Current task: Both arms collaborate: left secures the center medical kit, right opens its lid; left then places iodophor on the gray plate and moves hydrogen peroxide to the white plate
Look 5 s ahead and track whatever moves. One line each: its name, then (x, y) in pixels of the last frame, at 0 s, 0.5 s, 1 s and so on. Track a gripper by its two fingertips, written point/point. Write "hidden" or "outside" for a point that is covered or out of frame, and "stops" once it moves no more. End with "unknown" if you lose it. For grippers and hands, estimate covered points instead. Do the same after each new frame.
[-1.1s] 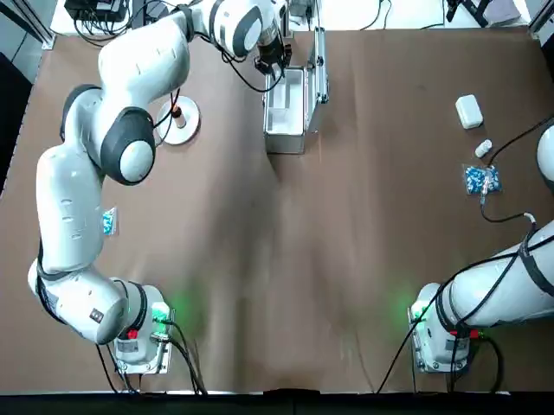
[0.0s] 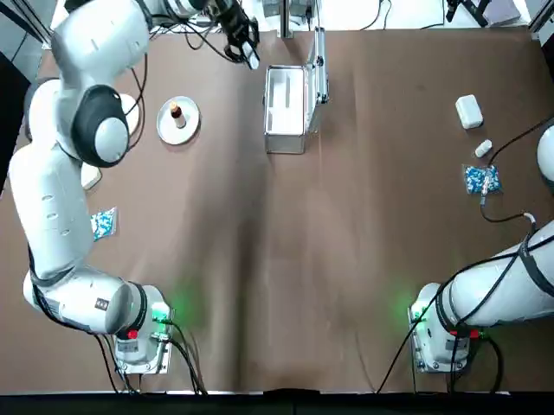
white hydrogen peroxide bottle with teal label: (250, 55) (213, 36) (180, 38) (151, 46) (131, 66) (121, 80) (119, 93) (116, 104) (113, 114) stops
left gripper: (245, 60)/(256, 54) (208, 41)/(219, 33) (175, 41)/(183, 31) (148, 44)/(152, 31) (129, 61)/(128, 48) (119, 75)/(117, 63) (117, 89)/(114, 77) (115, 103)/(113, 91) (114, 113)/(112, 101) (113, 117)/(111, 104) (108, 118)/(108, 95)
right gripper: (449, 22)/(475, 12) (449, 22)/(475, 12) (447, 22)/(474, 12) (445, 22)/(472, 12) (444, 22)/(471, 12) (443, 23)/(470, 13) (440, 25)/(469, 15) (438, 27)/(467, 17) (436, 28)/(466, 19) (432, 31)/(462, 22) (424, 37)/(452, 28)

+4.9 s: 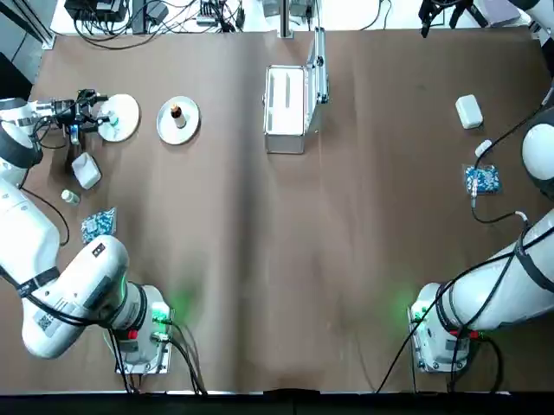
left gripper: (109, 120)/(108, 98) (106, 105)/(108, 77) (124, 86)/(136, 61) (144, 73)/(163, 54) (153, 60)/(178, 46) (148, 51)/(174, 38) outside outside outside outside outside
right gripper: (424, 37)/(453, 28) (424, 36)/(452, 27) (444, 22)/(471, 9) outside outside outside outside outside outside outside outside

